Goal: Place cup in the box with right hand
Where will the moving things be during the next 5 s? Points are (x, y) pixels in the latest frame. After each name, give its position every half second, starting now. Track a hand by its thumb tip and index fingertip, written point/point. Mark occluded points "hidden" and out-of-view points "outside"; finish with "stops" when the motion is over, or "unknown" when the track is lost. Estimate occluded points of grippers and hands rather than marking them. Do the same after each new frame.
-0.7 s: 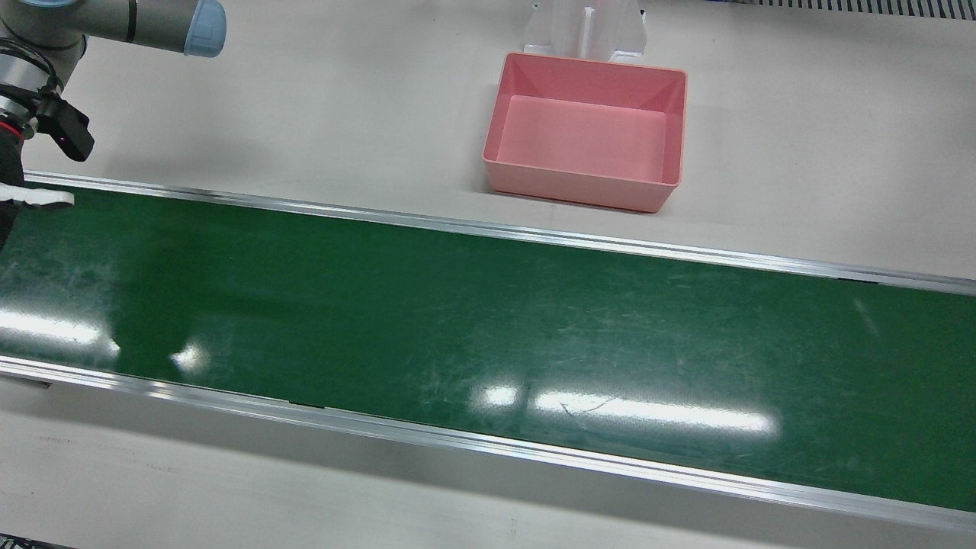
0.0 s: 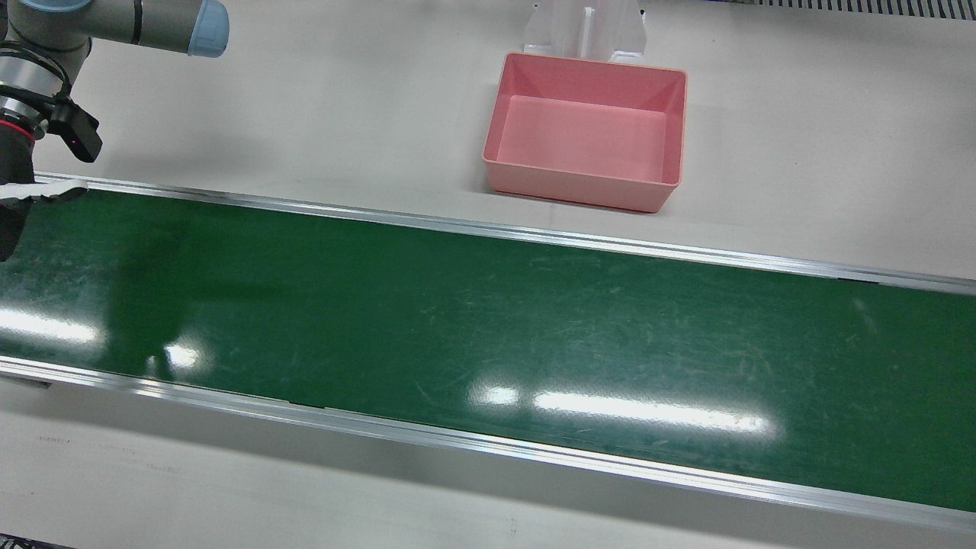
light blue plastic cup: hidden hidden (940, 415) (842, 392) (730, 371) (604, 352) (477, 334) (373, 321) (272, 307) (171, 293) (119, 293)
five-fingered robot hand: (85, 189)/(0, 323) (75, 183)/(0, 316) (67, 182)/(0, 315) (61, 193)/(0, 326) (75, 201)/(10, 338) (110, 208)/(31, 352) (145, 214)/(52, 366) (162, 220)/(74, 366) (174, 224)/(90, 367) (185, 228)/(105, 367) (175, 269)/(117, 353)

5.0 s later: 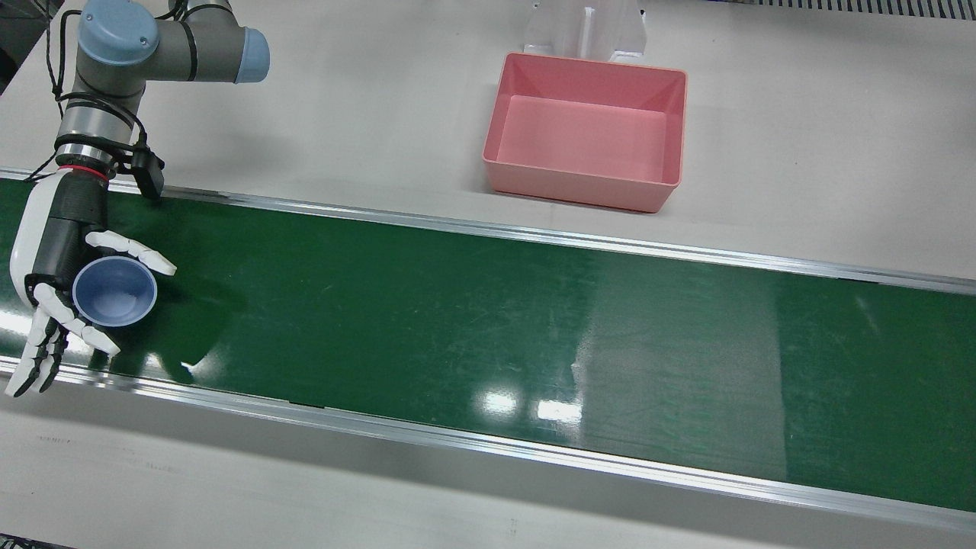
light blue plastic cup: (116, 293) (122, 257) (128, 222) (229, 150) (343, 74) (452, 32) (545, 28) (567, 70) (589, 112) (609, 150) (612, 158)
five-fingered robot hand: (174, 271)/(117, 352) (180, 249)/(131, 307) (187, 227)/(145, 261) (274, 149)/(258, 181) (371, 65)/(383, 97) (475, 17)/(502, 40) (565, 0)/(597, 13) (546, 0)/(578, 27) (527, 0)/(560, 41) (495, 7)/(524, 61) (350, 69)/(346, 134)

